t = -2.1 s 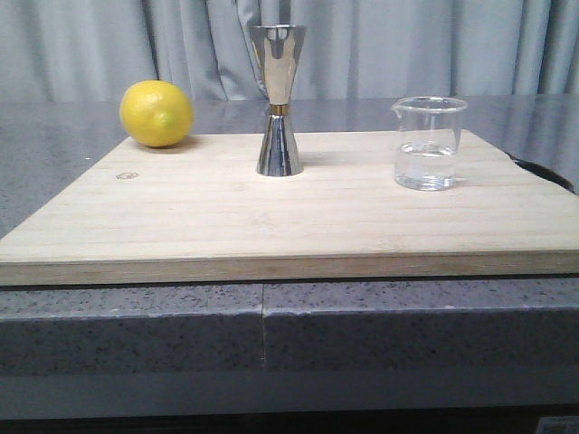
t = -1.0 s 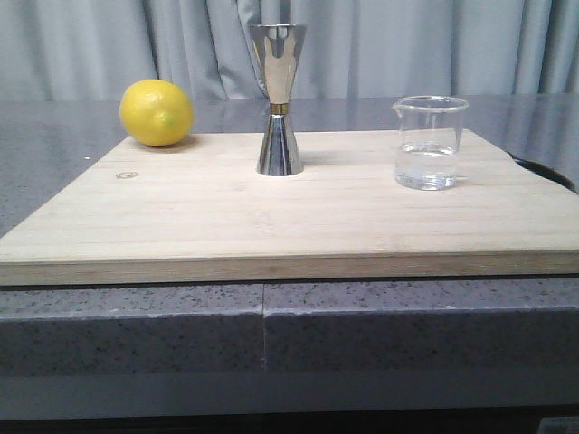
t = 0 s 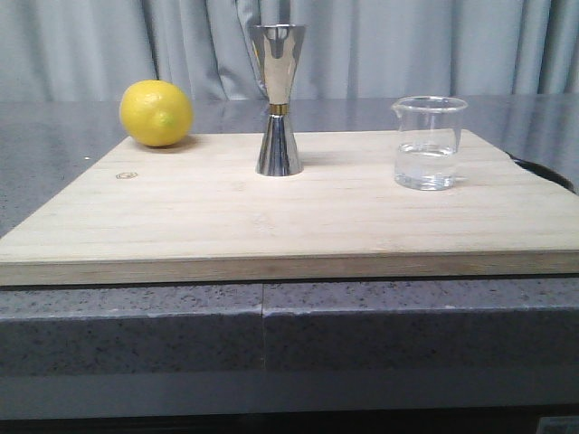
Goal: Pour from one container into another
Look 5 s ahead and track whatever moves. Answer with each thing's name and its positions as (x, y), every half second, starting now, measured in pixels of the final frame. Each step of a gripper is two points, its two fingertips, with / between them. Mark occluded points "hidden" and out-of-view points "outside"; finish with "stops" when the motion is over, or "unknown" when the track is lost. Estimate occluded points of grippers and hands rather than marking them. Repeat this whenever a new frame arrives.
robot's left gripper: outside outside outside outside outside outside (110, 60)/(121, 53) (172, 60)/(186, 57) (230, 91)/(245, 98) (292, 95)/(308, 103) (313, 92)/(323, 98)

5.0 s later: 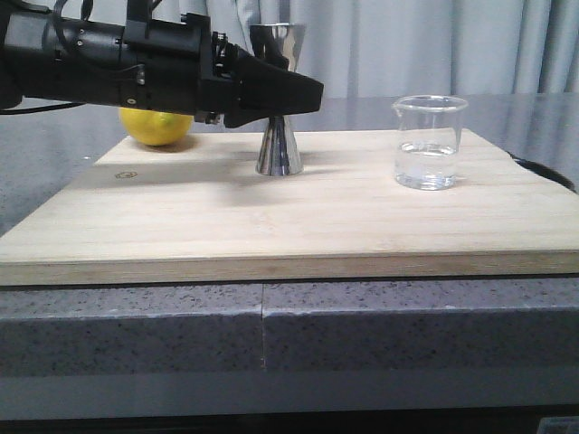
steel double-cone jigger: (279, 99) (282, 86) (286, 70) stops
small clear glass beaker: (429, 143) (429, 143) (429, 143) (429, 143) (429, 143) (429, 143) (429, 143) (429, 143) (434, 99) (441, 45) (447, 2)
robot's left gripper: (313, 92)/(323, 98) (318, 73)/(326, 77) (321, 55)/(329, 56) (322, 49)/(330, 51) stops
robot's right gripper: outside outside outside outside outside (525, 37)/outside (454, 98)/(532, 95) (406, 113)/(478, 110) (417, 126)/(459, 124) (452, 82)/(494, 82) outside

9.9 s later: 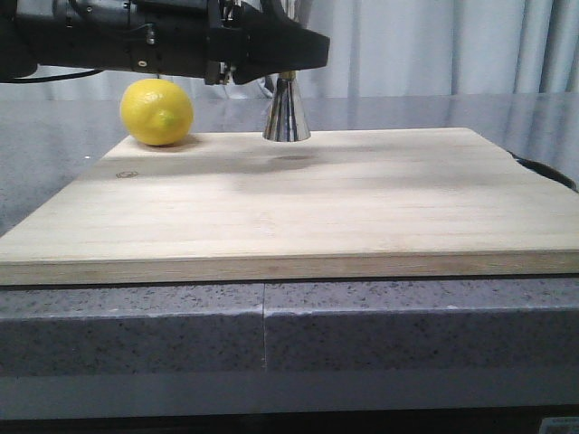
small clear glass beaker: hidden hidden hidden hidden hidden (478, 86) (459, 111) (455, 124) stops
robot's right gripper: outside outside outside outside (523, 36)/(566, 37) (475, 79)/(514, 77) (458, 98)/(500, 93) (454, 116)/(507, 109) (535, 128)/outside outside outside

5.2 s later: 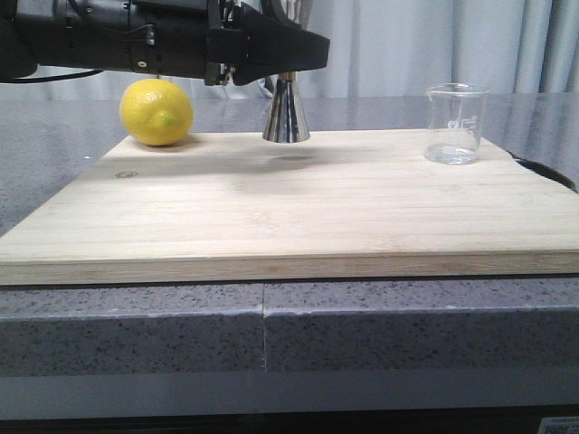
steel double-cone jigger: (287, 68) (287, 96) stops
robot's left gripper: (323, 50)/(331, 51) (323, 87)/(331, 88) (322, 88)/(333, 90) (297, 87)/(316, 90) (154, 16)/(180, 23) outside outside outside outside outside outside

